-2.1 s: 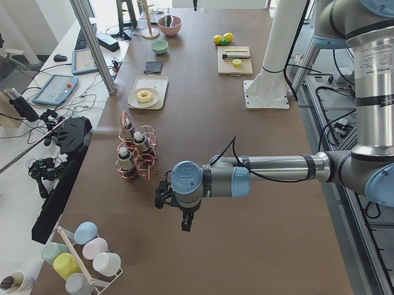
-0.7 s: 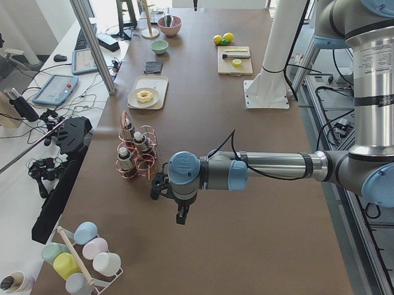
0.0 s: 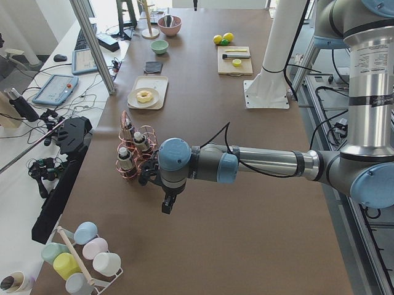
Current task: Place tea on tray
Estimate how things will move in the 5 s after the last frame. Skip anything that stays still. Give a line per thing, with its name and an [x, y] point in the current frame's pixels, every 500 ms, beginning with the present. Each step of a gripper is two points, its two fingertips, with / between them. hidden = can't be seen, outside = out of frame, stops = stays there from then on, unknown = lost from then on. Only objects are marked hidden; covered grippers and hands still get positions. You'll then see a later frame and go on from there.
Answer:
robot's left gripper: [169, 209]/[178, 187] [166, 206]/[176, 185] [160, 197]/[171, 177] [148, 182]/[161, 163] [145, 161]/[154, 142] [146, 148]/[149, 130] [147, 142]/[148, 126] [142, 140]/[143, 125] [138, 140]/[139, 127] [137, 141]/[138, 129] [136, 142]/[138, 131]
robot's right gripper: [195, 13]/[195, 7] [195, 13]/[195, 7] [193, 12]/[192, 6] [189, 12]/[188, 6] [186, 15]/[184, 9] [184, 18]/[183, 12] stops

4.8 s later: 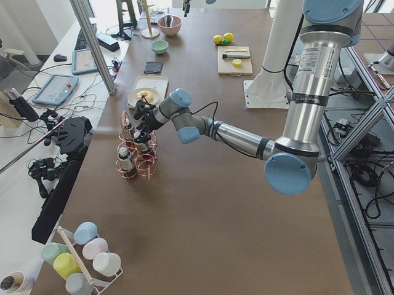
tea bottle with white cap: [142, 144] [142, 144] [142, 144] [143, 141] [147, 128] [152, 112] [158, 97] [166, 85] [176, 74] [181, 75] [187, 77]
robot's left gripper: [136, 142]/[138, 130] [135, 142]/[137, 131] [135, 139]/[136, 132] [133, 133]/[134, 127] [132, 123]/[133, 118] [132, 110]/[134, 104] [145, 86]/[147, 81] [161, 64]/[163, 60] [176, 60]/[178, 57] [184, 64]/[185, 61] [189, 64]/[190, 61]

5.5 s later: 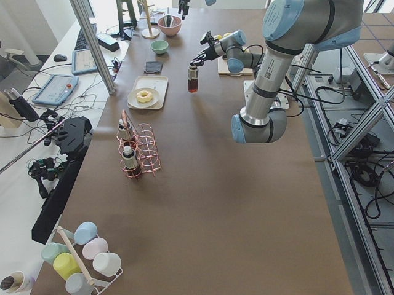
robot's left gripper: [190, 66]/[192, 63] [192, 69]/[194, 65] [192, 69]/[194, 65] [191, 71]/[193, 66] [189, 63]/[194, 53] [180, 74]/[185, 62] [176, 109]/[181, 96] [180, 141]/[186, 127] [180, 162]/[187, 146] [181, 165]/[187, 149] [181, 165]/[187, 149]
robot's right gripper: [182, 21]/[178, 15] [182, 21]/[178, 15] [182, 21]/[178, 15] [182, 21]/[178, 15] [181, 21]/[178, 15] [174, 27]/[172, 22] [176, 36]/[174, 33] [189, 50]/[186, 45] [194, 60]/[191, 53] [194, 68]/[191, 60] [193, 71]/[191, 63]

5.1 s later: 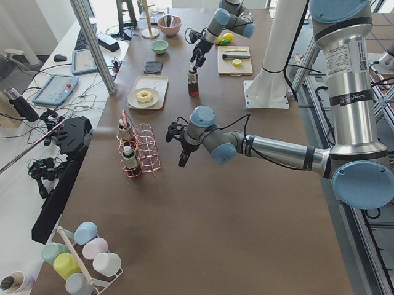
tea bottle with white cap: [193, 82] [193, 82] [193, 82] [193, 81] [193, 81] [192, 81] [178, 76] [162, 72] [147, 68] stops
robot's right gripper: [193, 71]/[190, 63] [191, 73]/[189, 65] [190, 72]/[188, 66] [190, 72]/[188, 66] [190, 73]/[189, 67] [189, 71]/[188, 68] [175, 59]/[174, 56] [152, 55]/[152, 52] [141, 58]/[142, 55] stops

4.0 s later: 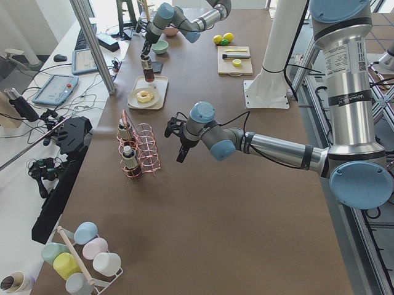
robot's left gripper: [179, 161]/[186, 145] [178, 159]/[184, 144] [177, 159]/[184, 143] [177, 159]/[184, 143] [177, 159]/[184, 143] [178, 160]/[185, 144] [174, 178]/[183, 160] [172, 197]/[184, 177] [177, 213]/[188, 192] [176, 218]/[186, 196] [182, 228]/[188, 205]
robot's right gripper: [141, 58]/[142, 55] [141, 59]/[141, 56] [141, 60]/[141, 57] [141, 61]/[141, 57] [140, 59]/[141, 51] [141, 43]/[143, 37] [157, 22]/[158, 15] [177, 9]/[176, 2] [193, 6]/outside [196, 6]/outside [197, 7]/[197, 1]

